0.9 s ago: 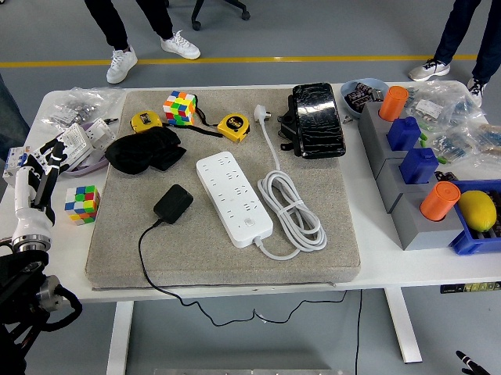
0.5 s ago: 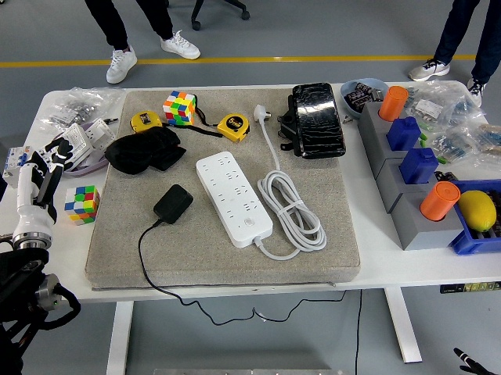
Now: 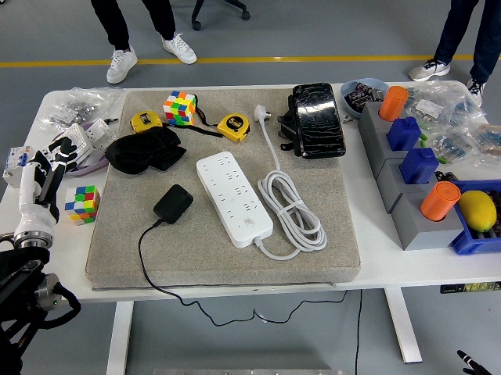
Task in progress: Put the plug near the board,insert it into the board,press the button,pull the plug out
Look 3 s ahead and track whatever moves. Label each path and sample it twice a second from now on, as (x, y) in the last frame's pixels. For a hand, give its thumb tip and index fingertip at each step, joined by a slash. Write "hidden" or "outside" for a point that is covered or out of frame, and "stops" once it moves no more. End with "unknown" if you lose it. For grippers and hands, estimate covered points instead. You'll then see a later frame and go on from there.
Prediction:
left robot hand: (67, 141)/(67, 138) (66, 145)/(69, 143) (67, 145)/(71, 144) (70, 149)/(74, 148) (75, 153)/(78, 153) (79, 155)/(81, 157) (78, 156)/(81, 158)
right robot hand: (463, 370)/(458, 352) (465, 373)/(460, 356) (465, 373)/(459, 356) (465, 373)/(459, 359) (466, 373)/(460, 363) stops

